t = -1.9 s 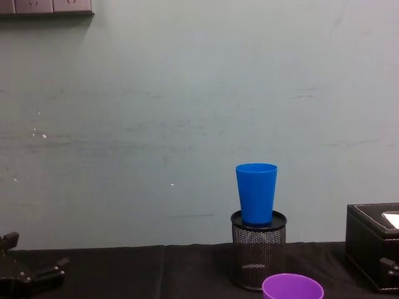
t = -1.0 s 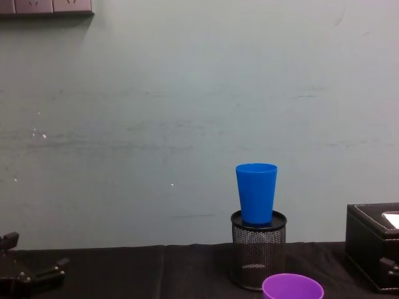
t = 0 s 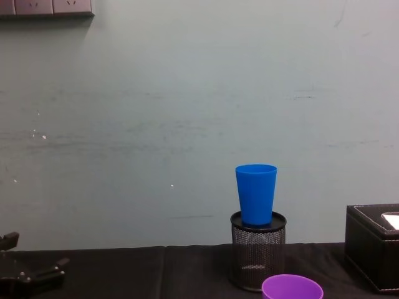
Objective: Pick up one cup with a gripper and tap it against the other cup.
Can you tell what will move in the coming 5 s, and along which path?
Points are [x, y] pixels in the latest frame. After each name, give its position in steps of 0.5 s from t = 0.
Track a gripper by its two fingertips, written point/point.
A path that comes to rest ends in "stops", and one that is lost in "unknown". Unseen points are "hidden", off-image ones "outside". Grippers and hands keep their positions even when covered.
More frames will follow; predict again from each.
purple plastic cup: [293, 294] [293, 294] [293, 294] [292, 294] [293, 293] [293, 277] [291, 236] [290, 225] stops
right gripper: outside outside [272, 298]/[318, 282] [258, 298]/[299, 278] [262, 298]/[297, 282] [261, 271]/[298, 252] [259, 221]/[298, 207] [257, 209]/[297, 196] stops

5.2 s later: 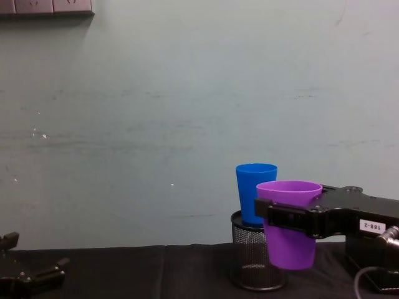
purple plastic cup: [289, 224] [289, 224] [289, 224] [287, 220] [280, 212] [273, 204] [270, 197] [270, 191] [270, 185] [268, 182] [267, 183]
right gripper: [257, 207]/[296, 194] [257, 207]/[296, 194] [257, 207]/[296, 194] [255, 204]/[293, 192] [250, 197]/[287, 187] [246, 190]/[280, 181] [244, 183]/[278, 175] [245, 176]/[278, 169] [245, 170]/[278, 164] [243, 167]/[276, 161] [243, 168]/[276, 162]

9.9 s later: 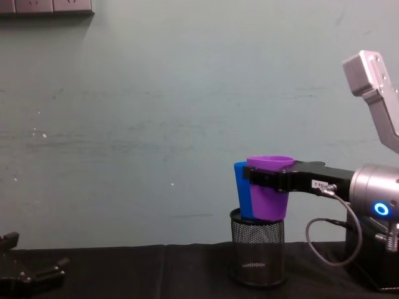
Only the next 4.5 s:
purple plastic cup: [270, 187] [277, 197] [292, 229] [307, 277] [305, 287] [300, 292] [297, 295] stops
right gripper: [245, 173]/[278, 166] [250, 181]/[286, 173] [261, 211]/[300, 199] [275, 268]/[315, 251] [272, 288]/[312, 270] [267, 297]/[306, 278] [262, 298]/[308, 277] [258, 289]/[307, 263] [291, 273]/[340, 248] [332, 256]/[382, 235]

